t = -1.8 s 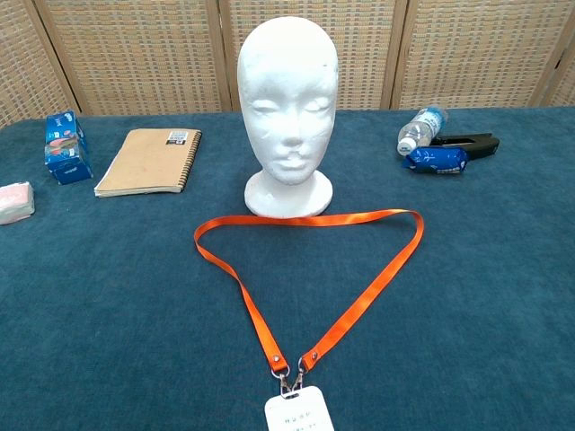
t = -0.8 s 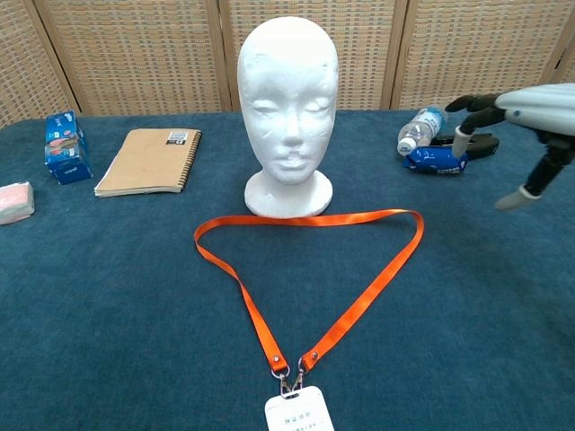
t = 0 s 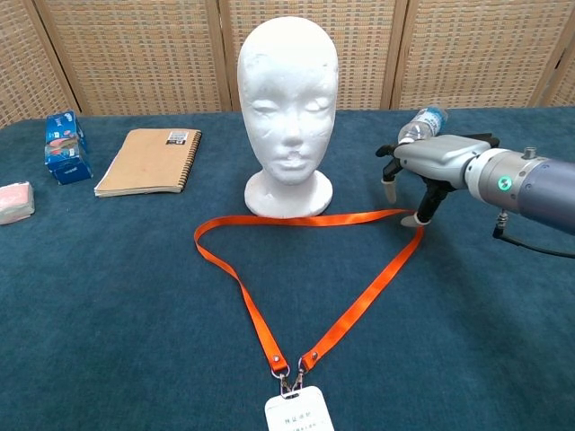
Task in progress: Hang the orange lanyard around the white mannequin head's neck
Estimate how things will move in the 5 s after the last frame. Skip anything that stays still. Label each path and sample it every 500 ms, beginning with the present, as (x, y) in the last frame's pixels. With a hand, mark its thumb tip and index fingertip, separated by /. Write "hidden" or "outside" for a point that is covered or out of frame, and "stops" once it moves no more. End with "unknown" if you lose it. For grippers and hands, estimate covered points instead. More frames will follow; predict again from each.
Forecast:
orange lanyard with white badge: (304, 310) (304, 309) (304, 308) (306, 306) (307, 305) (308, 306) (308, 306) (308, 305) (303, 303) (296, 265) (284, 169)
left robot hand: outside outside outside (96, 204)/(121, 155) (146, 209)/(164, 174) (205, 219)/(214, 200) (221, 229)/(227, 215) (222, 221)/(222, 215) (191, 211)/(194, 205) (178, 121)/(181, 114) (172, 45)/(176, 43)
right robot hand: (402, 222)/(393, 201) (400, 211)/(396, 201) (399, 205)/(397, 201) (403, 198)/(401, 193) (407, 195)/(404, 191) (408, 198)/(405, 194) (410, 200)/(407, 195) (410, 198)/(407, 194) (420, 200)/(416, 197) (414, 136)/(408, 134) (411, 51)/(405, 50)

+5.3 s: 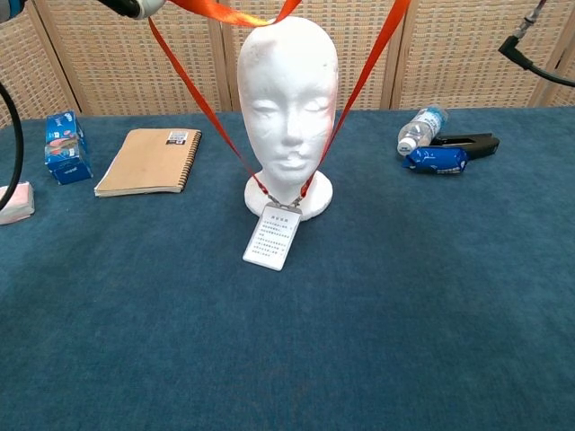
orange lanyard with white badge: (277, 112) (280, 117) (290, 199) (290, 204) (290, 204) (290, 204) (290, 204) (290, 204) (294, 207) (289, 224) (289, 250)
left robot hand: (168, 0)/(172, 0) (181, 10)/(184, 2) (193, 31)/(205, 0) (151, 27)/(166, 0) (93, 82)/(124, 32) (129, 187)/(191, 169) (195, 219)/(246, 207) (235, 239)/(275, 233) (238, 251)/(276, 248) (231, 277)/(274, 274) (226, 312)/(275, 312)
right robot hand: (409, 0)/(403, 0) (402, 0)/(397, 0) (392, 13)/(379, 0) (445, 15)/(432, 0) (544, 46)/(535, 0) outside outside outside outside outside outside

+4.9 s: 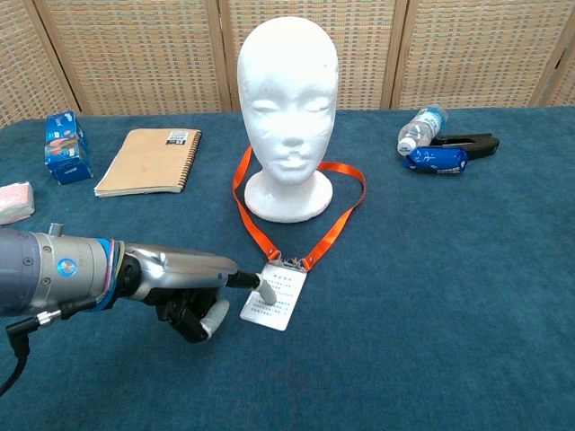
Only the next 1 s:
orange lanyard with white badge: (288, 242) (291, 278) (291, 283)
left robot hand: (226, 303)/(273, 302) (229, 348)/(284, 353) (198, 283)/(260, 250)

